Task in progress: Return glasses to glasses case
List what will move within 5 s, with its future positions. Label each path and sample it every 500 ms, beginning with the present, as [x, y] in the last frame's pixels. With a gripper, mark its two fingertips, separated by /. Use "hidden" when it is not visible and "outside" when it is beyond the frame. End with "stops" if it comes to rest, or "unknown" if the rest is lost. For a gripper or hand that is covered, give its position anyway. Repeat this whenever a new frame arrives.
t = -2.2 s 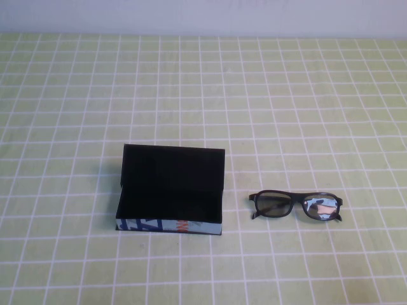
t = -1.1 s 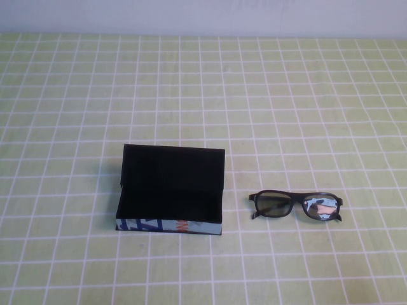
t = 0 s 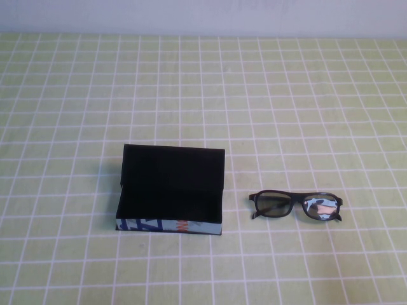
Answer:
black sunglasses: [296, 205] [296, 205] [296, 205] [296, 205] [296, 205] [296, 205] [296, 205] [296, 205] [297, 208] [281, 204] [232, 200]
robot's right gripper: outside [385, 271]/[385, 271] [380, 265]/[380, 265] [303, 213]/[303, 212] [299, 202]/[296, 176] [297, 209]/[293, 185] [295, 213]/[291, 189] [296, 216]/[293, 195] [300, 216]/[298, 203] [305, 218]/[305, 214] [221, 205]/[222, 200]

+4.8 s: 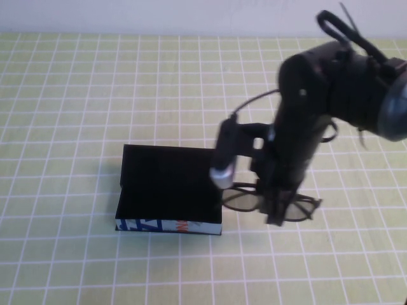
black sunglasses: [268, 201] [177, 199] [169, 196] [174, 201] [178, 205] [179, 206] [174, 205] [173, 206] stops
robot's right gripper: [266, 209]/[266, 204] [177, 202]/[177, 198] [166, 197]/[166, 192] [177, 207]/[177, 203] [176, 210]/[176, 205] [176, 211]/[176, 207] [169, 207]/[169, 203] [170, 214]/[171, 209] [172, 213]/[172, 209] [170, 214]/[173, 197] [179, 161]/[183, 150]

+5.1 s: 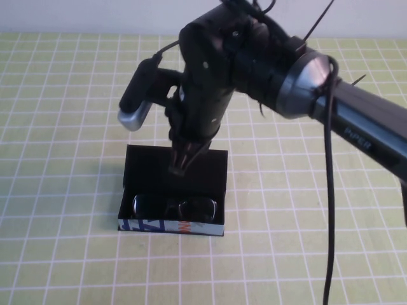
black glasses case with printed side: [174, 190] [174, 190] [174, 190] [174, 190] [174, 190] [174, 190] [173, 191] [173, 194] [172, 198] [172, 209] [172, 209]
robot's left gripper: outside outside outside [65, 263]/[65, 263] [152, 241]/[152, 241] [157, 235]/[157, 235] [157, 234]/[157, 234] [157, 233]/[157, 233] [158, 234]/[158, 234] [136, 212]/[136, 212] [3, 206]/[3, 206]
robot's right gripper: [186, 151]/[187, 148] [210, 127]/[210, 127] [211, 115]/[211, 115] [210, 116]/[210, 116] [209, 133]/[209, 133] [224, 118]/[224, 118] [224, 160]/[225, 160] [215, 155]/[215, 155] [202, 171]/[202, 171] [201, 220]/[201, 220] [203, 196]/[203, 196]

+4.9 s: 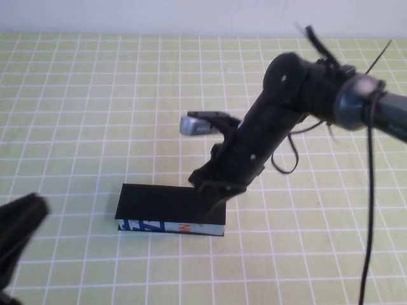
robot's left gripper: [43, 201]/[43, 201] outside outside outside outside outside outside outside outside outside outside
robot's right gripper: [201, 210]/[201, 210] [257, 161]/[257, 161] outside outside outside outside outside outside stops

